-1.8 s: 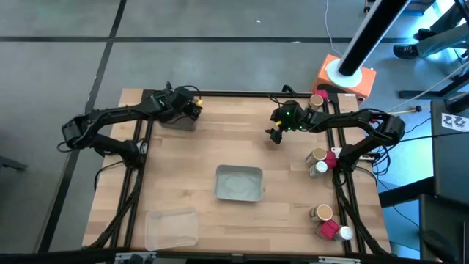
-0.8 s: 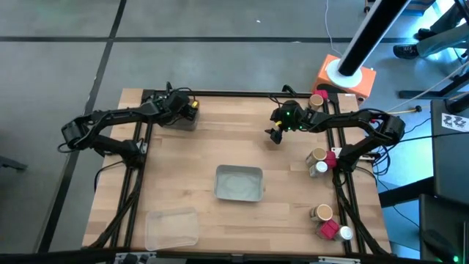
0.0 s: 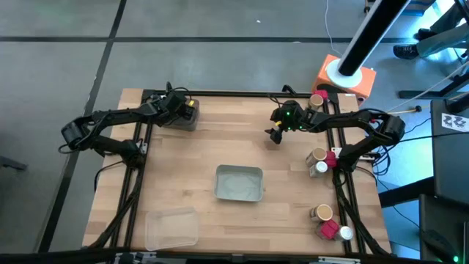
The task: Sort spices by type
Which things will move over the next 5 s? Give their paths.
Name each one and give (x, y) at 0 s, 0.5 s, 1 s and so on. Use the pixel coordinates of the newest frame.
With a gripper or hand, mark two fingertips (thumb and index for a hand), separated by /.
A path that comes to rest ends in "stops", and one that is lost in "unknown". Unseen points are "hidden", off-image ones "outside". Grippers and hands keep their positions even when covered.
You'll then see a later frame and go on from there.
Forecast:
robot's left gripper: (174, 101)/(183, 104) (176, 96)/(185, 101) (182, 87)/(191, 93) (209, 96)/(216, 104) (233, 103)/(237, 114) (235, 105)/(237, 117) stops
robot's right gripper: (265, 131)/(270, 120) (265, 131)/(270, 120) (265, 131)/(270, 120) (265, 131)/(270, 120) (263, 128)/(268, 118) (266, 114)/(273, 103) (295, 94)/(307, 85) (308, 98)/(322, 92) (308, 100)/(321, 95) (309, 103)/(322, 97) (308, 105)/(320, 99)

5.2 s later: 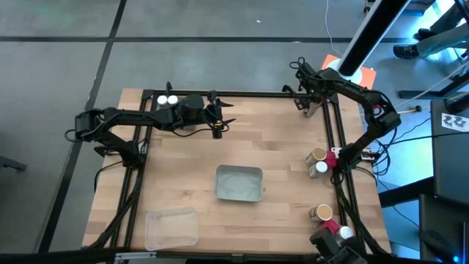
wooden-lid spice jar: (312, 106) (306, 111) (305, 111) (303, 111) (303, 111) (296, 111) (279, 115) (263, 127) (255, 148) (248, 160) (241, 168)
robot's left gripper: (234, 106)/(236, 118) (234, 106)/(236, 118) (234, 106)/(236, 118) (234, 106)/(236, 118) (234, 106)/(236, 118) (234, 106)/(236, 118) (234, 106)/(236, 118) (233, 109)/(235, 121) (231, 117)/(232, 129) (225, 125)/(226, 136) (222, 131)/(221, 142)
robot's right gripper: (306, 106)/(319, 100) (300, 110)/(312, 105) (299, 111)/(311, 106) (297, 114)/(309, 109) (298, 114)/(308, 109) (291, 117)/(299, 110) (275, 120)/(282, 110) (262, 133)/(267, 122) (257, 156)/(259, 143) (251, 169)/(251, 155) (242, 174)/(241, 159)

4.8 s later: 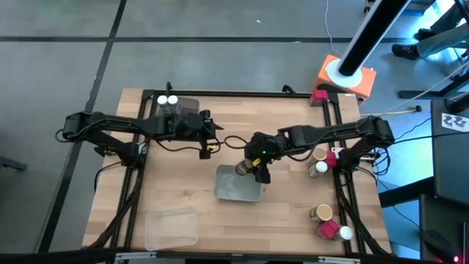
wooden-lid spice jar: (245, 166) (234, 171) (230, 175) stops
robot's left gripper: (224, 130)/(224, 142) (215, 130)/(215, 141) (209, 128)/(210, 140) (209, 129)/(210, 141) (207, 131)/(208, 142) (207, 134)/(208, 146) stops
robot's right gripper: (247, 172)/(247, 158) (237, 176)/(236, 162) (233, 180)/(233, 166) (232, 181)/(232, 168) (231, 183)/(232, 168) (240, 184)/(240, 168) (254, 175)/(257, 158) (283, 159)/(292, 145) (307, 149)/(321, 141) (307, 149)/(320, 141) (312, 152)/(328, 145)

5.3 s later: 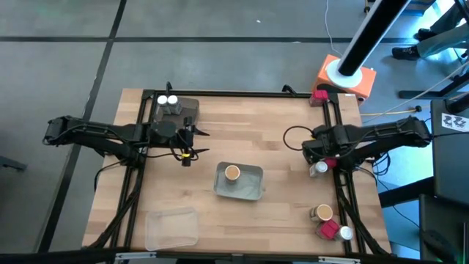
wooden-lid spice jar: hidden hidden hidden hidden (300, 161) hidden hidden hidden hidden (263, 154) (250, 160)
robot's right gripper: (314, 154)/(331, 146) (310, 154)/(325, 147) (313, 157)/(328, 150) (305, 161)/(320, 154) (300, 160)/(315, 153) (300, 164)/(314, 156) (299, 164)/(311, 157) (297, 164)/(308, 156) (282, 159)/(292, 151) (263, 158)/(271, 149) (252, 166)/(257, 155)

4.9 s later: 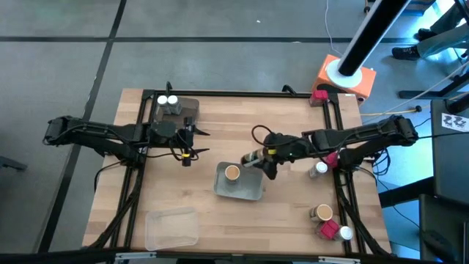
wooden-lid spice jar: (252, 158) (241, 168) (247, 172) (247, 175) hidden hidden hidden hidden (247, 176) stops
robot's right gripper: (254, 165)/(259, 154) (244, 173)/(248, 160) (249, 180)/(252, 166) (250, 181)/(254, 168) (250, 181)/(254, 168) (248, 182)/(252, 168) (248, 184)/(252, 168) (253, 180)/(256, 163) (264, 163)/(270, 146) (285, 140)/(294, 126) (298, 123)/(305, 108)

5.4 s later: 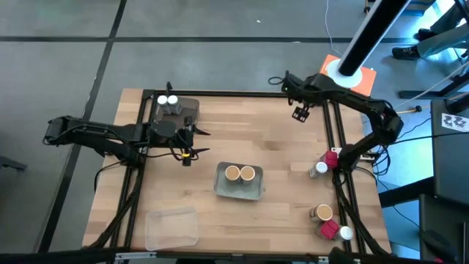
red-lid spice container: hidden (318, 98) (318, 98) (318, 98) (318, 98) (318, 98) (319, 100) (316, 103) (302, 110) (289, 118) hidden
human hand: outside (346, 262)/(355, 249) (349, 252)/(355, 236) (348, 250)/(354, 234) (347, 248)/(353, 232) (346, 246)/(353, 230) (344, 249)/(350, 234) (336, 250)/(345, 240) (328, 249)/(339, 243) outside outside
robot's right gripper: (304, 109)/(313, 95) (314, 105)/(319, 90) (316, 102)/(320, 88) (315, 101)/(319, 86) (319, 101)/(322, 87) (315, 101)/(318, 87) (317, 106)/(320, 92) (317, 107)/(320, 97) (297, 111)/(299, 102) (280, 129)/(280, 119) (280, 150)/(279, 140)

